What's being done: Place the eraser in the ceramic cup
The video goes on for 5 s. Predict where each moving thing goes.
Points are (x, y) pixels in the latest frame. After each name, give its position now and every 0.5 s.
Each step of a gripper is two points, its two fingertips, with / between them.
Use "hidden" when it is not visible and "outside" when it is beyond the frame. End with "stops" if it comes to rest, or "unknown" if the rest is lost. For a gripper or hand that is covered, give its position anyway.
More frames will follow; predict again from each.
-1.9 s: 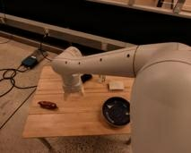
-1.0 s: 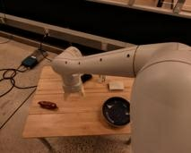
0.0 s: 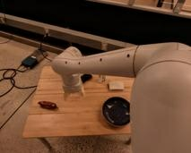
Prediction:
robot's right gripper: (67, 101)/(85, 99) (67, 101)/(85, 99) (67, 101)/(85, 99) (67, 101)/(85, 99) (67, 101)/(85, 99) (67, 101)/(85, 99) (69, 96)/(86, 94) (74, 89)/(89, 88) (75, 84)/(89, 84) (76, 80)/(89, 81) (76, 79)/(89, 80)

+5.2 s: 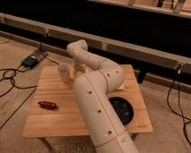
black eraser: hidden (84, 79) (84, 78) (86, 78) (87, 77) (84, 76) (82, 75) (77, 74) (71, 72) (69, 69) (68, 69)
robot's right gripper: (76, 78)/(89, 80) (76, 80)/(88, 81) (77, 81)/(89, 82) (79, 80)/(92, 83) (84, 81)/(90, 82) (87, 81)/(88, 81) (83, 78)/(84, 79) (77, 79)/(78, 79) (71, 76)/(72, 77) (68, 73)/(69, 74) (67, 73)/(68, 74)

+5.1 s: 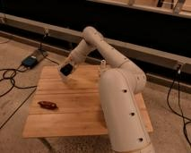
black eraser: (68, 69) (67, 68) (65, 67) (63, 67) (60, 66) (58, 67) (58, 70) (60, 70) stops
robot's right gripper: (67, 73)/(68, 74) (67, 72)/(68, 73) (65, 70)/(66, 71) (61, 69)/(62, 70) (59, 70)/(60, 71) (57, 71)/(58, 72) (58, 74)/(58, 75) (57, 72)/(62, 78) (55, 66)/(66, 80) (55, 64)/(65, 79) (54, 62)/(64, 78)

